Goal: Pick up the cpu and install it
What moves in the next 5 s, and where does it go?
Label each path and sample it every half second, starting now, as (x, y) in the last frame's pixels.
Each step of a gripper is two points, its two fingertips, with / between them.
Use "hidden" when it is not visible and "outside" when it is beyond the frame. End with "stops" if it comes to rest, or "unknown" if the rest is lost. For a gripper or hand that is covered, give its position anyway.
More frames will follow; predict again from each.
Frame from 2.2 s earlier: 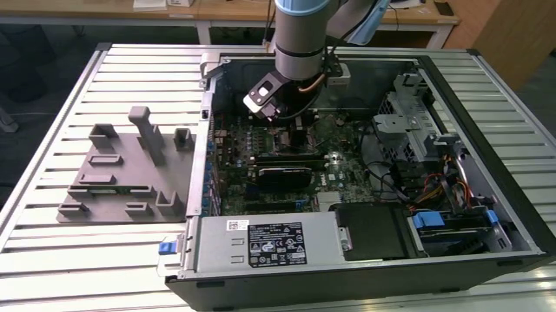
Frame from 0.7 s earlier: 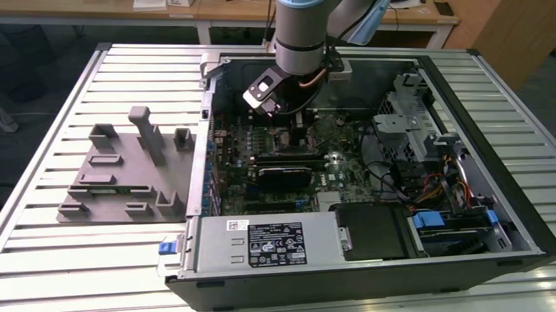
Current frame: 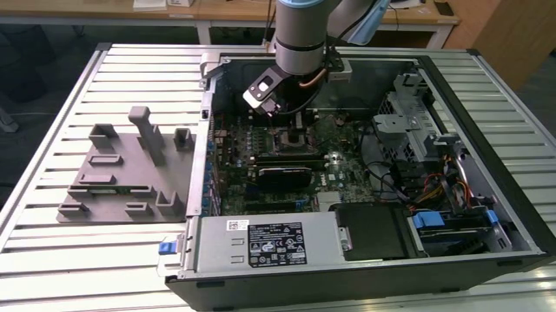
gripper: (291, 144)/(291, 139) (291, 141)/(291, 141) (291, 141)/(291, 141) (291, 142)/(291, 142) (291, 143)/(291, 143) (291, 143)/(291, 143) (291, 142)/(291, 142) (291, 141)/(291, 141) (292, 138)/(292, 138) (293, 133)/(293, 133) (294, 127)/(294, 127)

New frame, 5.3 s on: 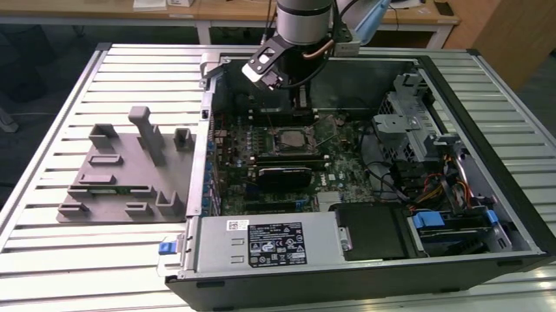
gripper: (295, 125)/(295, 125) (295, 125)/(295, 125) (295, 125)/(295, 125) (295, 125)/(295, 125) (299, 125)/(299, 125) (305, 125)/(305, 125) (311, 125)/(311, 125) (317, 125)/(317, 125) (320, 125)/(320, 125) (323, 125)/(323, 125) (327, 125)/(327, 125)

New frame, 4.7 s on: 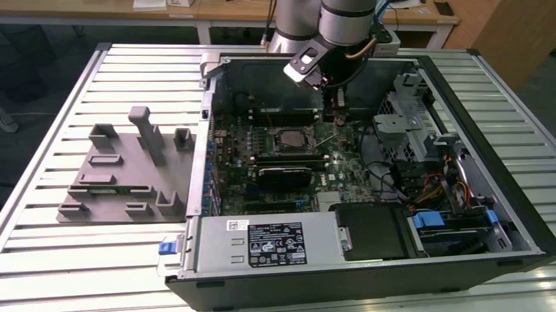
gripper: (325, 125)/(325, 125) (329, 125)/(329, 125) (332, 125)/(332, 125) (335, 125)/(335, 125) (338, 125)/(338, 125) (342, 125)/(342, 125) (342, 128)/(342, 128) (341, 130)/(341, 130) stops

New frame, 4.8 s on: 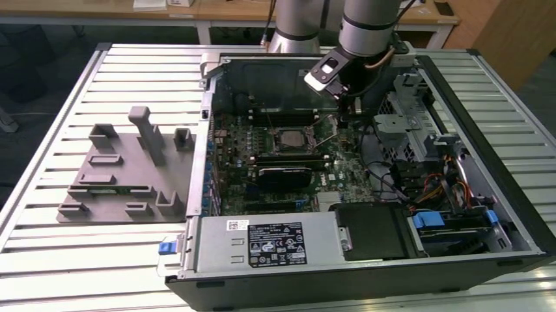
metal CPU socket cover frame: (324, 131) (320, 129) (316, 128) (313, 128) (311, 127) (308, 129) (299, 135) (294, 139) stops
gripper: (339, 131)/(339, 130) (335, 131)/(335, 130) (330, 131)/(330, 130) (324, 130)/(324, 130) (319, 130)/(319, 130) (315, 130)/(315, 130) (313, 130)/(313, 130) (312, 130)/(312, 130) (308, 131)/(308, 131) (305, 132)/(305, 132) (303, 132)/(303, 132)

